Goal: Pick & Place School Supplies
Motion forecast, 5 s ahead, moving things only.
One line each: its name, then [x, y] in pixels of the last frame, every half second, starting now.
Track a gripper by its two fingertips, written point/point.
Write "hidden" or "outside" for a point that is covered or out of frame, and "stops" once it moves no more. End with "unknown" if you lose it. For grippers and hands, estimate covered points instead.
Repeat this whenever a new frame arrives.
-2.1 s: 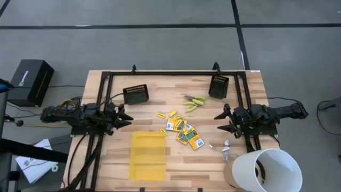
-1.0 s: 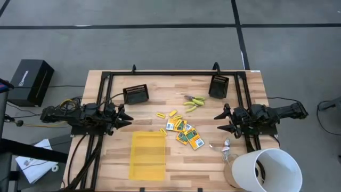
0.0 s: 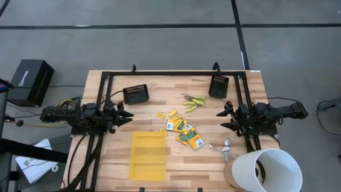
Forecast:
robot's left gripper: [134, 115]/[133, 119] [135, 106]/[136, 110] [140, 107]/[141, 111] [152, 106]/[153, 111] [160, 105]/[161, 109] [158, 112]/[159, 117] [157, 114]/[158, 118] stops
robot's right gripper: [220, 124]/[216, 115] [217, 104]/[220, 97] [213, 105]/[216, 99] [207, 107]/[210, 100] [188, 109]/[191, 101] [186, 124]/[188, 117] [185, 122]/[189, 117] [185, 128]/[189, 124] [180, 127]/[184, 123] [181, 128]/[182, 126] [180, 126]/[182, 122]

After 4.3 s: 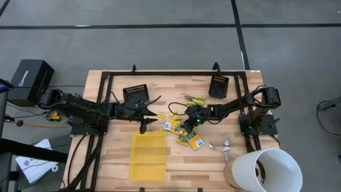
robot's left gripper: [157, 115]/[158, 119] [157, 115]/[158, 119] [155, 114]/[155, 118] [155, 116]/[156, 120] [155, 116]/[156, 120] [155, 118]/[155, 122] [158, 115]/[158, 119] [174, 131]/[173, 135] [179, 137]/[178, 141] [182, 136]/[182, 141] [185, 140]/[184, 145]
robot's right gripper: [181, 127]/[183, 124] [180, 127]/[181, 124] [185, 128]/[186, 124] [188, 133]/[189, 129] [189, 137]/[189, 133] [182, 133]/[182, 128] [177, 118]/[176, 111] [186, 119]/[186, 112] [191, 121]/[190, 114] stops

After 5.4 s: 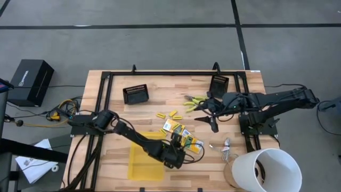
yellow crayon box: [182, 140] [182, 139] [182, 139] [179, 138] [167, 135] [151, 144] [143, 144] [141, 140] stops
yellow crayon box: [193, 144] [193, 143] [194, 143] [197, 141] [202, 135] [205, 135] stops
translucent yellow tray: [147, 156] [146, 156] [145, 156] [145, 156] [145, 156] [145, 156] [143, 153] [142, 149] stops
robot's left gripper: [182, 146]/[180, 150] [180, 144]/[179, 148] [180, 142]/[180, 143] [184, 140]/[184, 140] [166, 139]/[166, 139] [151, 149]/[151, 149] [138, 141]/[139, 143] [153, 139]/[153, 146] [179, 127]/[179, 134] [184, 112]/[184, 119] [177, 95]/[178, 102]
robot's right gripper: [195, 119]/[194, 110] [195, 119]/[195, 110] [195, 119]/[194, 110] [196, 118]/[195, 109] [198, 122]/[196, 113] [197, 122]/[196, 113] [198, 124]/[196, 115] [198, 124]/[196, 115] [198, 124]/[197, 115] [198, 121]/[196, 112] [194, 104]/[194, 95]

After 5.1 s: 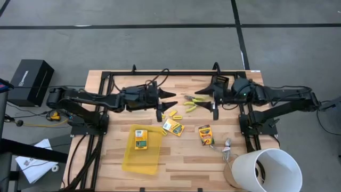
robot's left gripper: [176, 94]/[177, 101] [178, 104]/[178, 109] [178, 112]/[178, 117] [185, 114]/[186, 118] [183, 119]/[184, 123] [177, 121]/[178, 125] [174, 120]/[176, 124] [182, 126]/[183, 130] [182, 111]/[183, 115] [162, 80]/[164, 84] [149, 87]/[151, 91]
robot's right gripper: [195, 102]/[195, 93] [192, 100]/[195, 96] [190, 92]/[193, 87] [191, 89]/[193, 84] [192, 89]/[194, 83] [193, 90]/[194, 84] [193, 90]/[194, 84] [194, 88]/[195, 83] [195, 98]/[196, 94] [188, 111]/[191, 108] [181, 121]/[185, 119]

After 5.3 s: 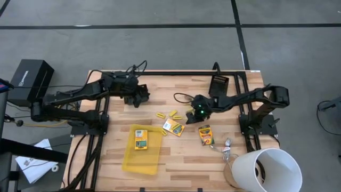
yellow crayon box: [174, 127] [174, 127] [173, 127] [173, 126] [173, 123] [174, 119] [180, 106] [168, 105] [156, 131] [148, 140] [145, 139]
yellow battery pair: [175, 126] [175, 126] [175, 126] [175, 126] [174, 123] [172, 119] [174, 115] [174, 115] hidden hidden hidden
robot's right gripper: [186, 124]/[191, 123] [184, 130]/[188, 129] [178, 130]/[182, 130] [178, 127]/[181, 127] [179, 124]/[179, 124] [178, 120]/[178, 120] [184, 105]/[184, 105] [172, 106]/[172, 106] [161, 131]/[161, 131] [150, 137]/[150, 137] [149, 137]/[149, 136]

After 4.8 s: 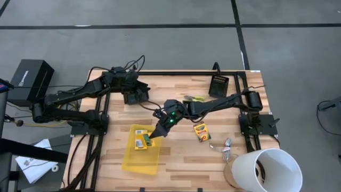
yellow crayon box: [145, 140] [145, 138] [153, 140] stops
robot's left gripper: [148, 85]/[150, 88] [148, 85]/[150, 88] [149, 84]/[151, 87] [154, 94]/[154, 98] [158, 99]/[159, 103] [171, 105]/[170, 108] [183, 118]/[183, 118] [192, 125]/[192, 125] [193, 127]/[193, 128] [193, 126]/[193, 126] [193, 110]/[193, 110]
robot's right gripper: [149, 137]/[150, 137] [147, 134]/[147, 133] [146, 128]/[146, 127] [169, 111]/[170, 108] [196, 118]/[200, 115] [206, 119]/[209, 118] [213, 110]/[214, 110] [222, 95]/[223, 94] [223, 93]/[224, 92] [221, 89]/[222, 89] [217, 107]/[217, 107]

